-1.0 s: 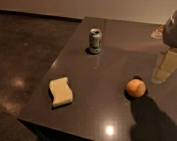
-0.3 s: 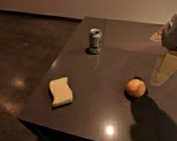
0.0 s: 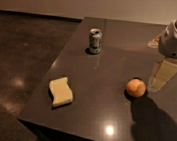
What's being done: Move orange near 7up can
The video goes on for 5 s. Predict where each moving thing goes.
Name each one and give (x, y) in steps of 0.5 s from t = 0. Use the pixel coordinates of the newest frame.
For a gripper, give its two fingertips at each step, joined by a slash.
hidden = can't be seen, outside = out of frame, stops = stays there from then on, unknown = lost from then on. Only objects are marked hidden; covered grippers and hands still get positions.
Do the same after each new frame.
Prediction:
orange: (136, 88) (136, 88) (136, 88) (136, 88) (136, 88) (136, 88) (135, 86) (127, 75) (119, 64) (114, 58) (108, 51)
robot gripper: (152, 89)/(149, 45) (147, 99)/(144, 55) (143, 104)/(140, 61) (141, 104)/(138, 64) (140, 104)/(137, 67) (137, 95)/(134, 75) (136, 93)/(134, 74) (127, 82)/(127, 65) (119, 70)/(120, 55) (113, 63)/(115, 50) (106, 56)/(110, 45)

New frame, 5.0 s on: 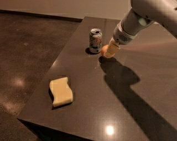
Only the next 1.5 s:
robot gripper: (106, 56)/(110, 45) (104, 54)/(108, 44) (104, 54)/(108, 44) (104, 59)/(109, 40)

